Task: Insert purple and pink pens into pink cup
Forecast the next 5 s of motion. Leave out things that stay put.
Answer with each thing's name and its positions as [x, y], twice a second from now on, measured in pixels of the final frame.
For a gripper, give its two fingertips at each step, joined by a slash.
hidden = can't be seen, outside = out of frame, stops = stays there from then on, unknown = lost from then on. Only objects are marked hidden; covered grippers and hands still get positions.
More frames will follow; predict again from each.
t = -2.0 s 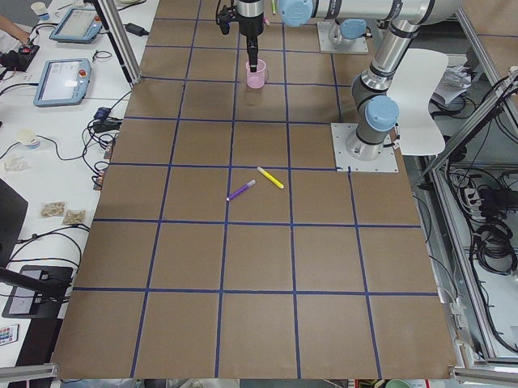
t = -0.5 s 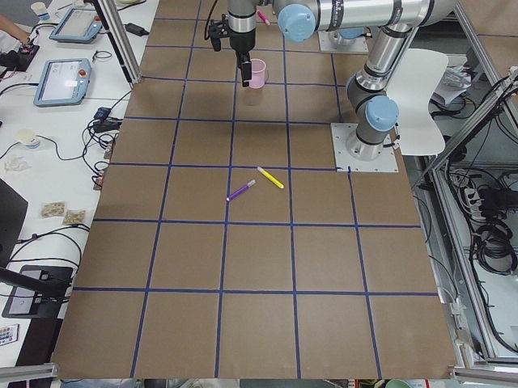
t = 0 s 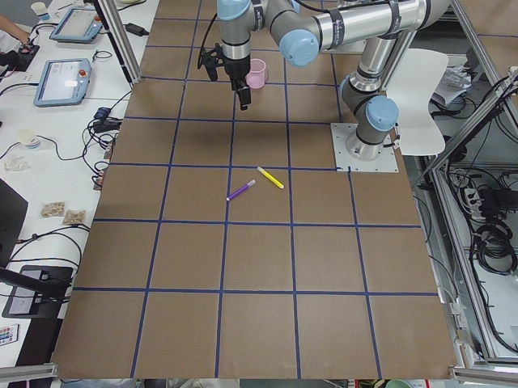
purple pen: [240, 190] [240, 190] [240, 190] [240, 190] [240, 190] [240, 190] [241, 190] [241, 191] [236, 178] [228, 157] [219, 137]
pink pen: hidden hidden [263, 17] [263, 17] [263, 17] [263, 17] [263, 17] [262, 17] [257, 15] [251, 13] [245, 10]
robot's left gripper: [244, 114]/[235, 96] [238, 149]/[226, 130] [238, 172]/[225, 154] [235, 191]/[223, 174] [237, 200]/[224, 183] [236, 204]/[225, 189] [236, 204]/[227, 192] [232, 200]/[230, 197] [229, 197]/[227, 194] [216, 180]/[214, 176] [206, 144]/[204, 140]
robot's right gripper: outside outside outside outside [267, 5]/[254, 6] [265, 12]/[253, 14] [265, 14]/[254, 16] [261, 15]/[258, 16] [258, 10]/[256, 11] [252, 1]/[249, 1] [247, 3]/[243, 4]

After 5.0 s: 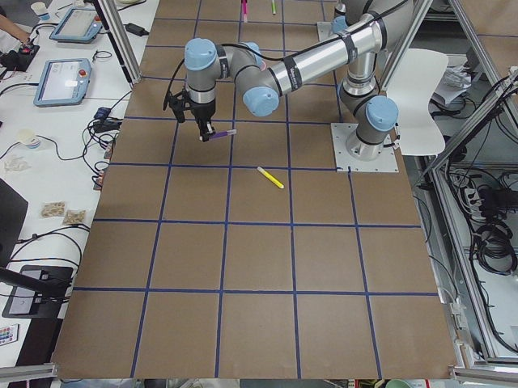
purple pen: [219, 135] [216, 121] [214, 109] [214, 106] [214, 103] [214, 95] [217, 83] [223, 74] [231, 69] [240, 63] [247, 62]
pink pen: [244, 10] hidden hidden hidden hidden hidden hidden [255, 70] stops
robot's left gripper: [206, 141]/[204, 138] [204, 124]/[202, 121] [202, 114]/[200, 111] [202, 110]/[200, 107] [202, 108]/[201, 105] [203, 101]/[201, 98] [205, 87]/[203, 84] [214, 72]/[212, 69] [224, 61]/[221, 59] [231, 61]/[229, 59] [239, 63]/[237, 60]
robot's right gripper: [246, 4]/[243, 4] [249, 11]/[245, 11] [255, 23]/[251, 23] [259, 36]/[255, 37] [258, 44]/[255, 44] [261, 44]/[248, 44] [255, 21]/[236, 19] outside outside outside outside

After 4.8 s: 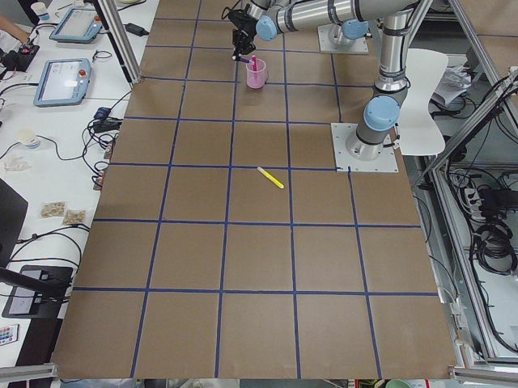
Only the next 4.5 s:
purple pen: [245, 61] [248, 63] [251, 66] [254, 70] stops
robot's left gripper: [236, 62]/[234, 60] [240, 63]/[238, 61] [241, 66]/[239, 64] [244, 66]/[240, 61] [246, 62]/[237, 51] [236, 71]/[230, 59] [230, 78]/[225, 63] [235, 83]/[234, 67] [244, 81]/[247, 65] [248, 80]/[251, 63]

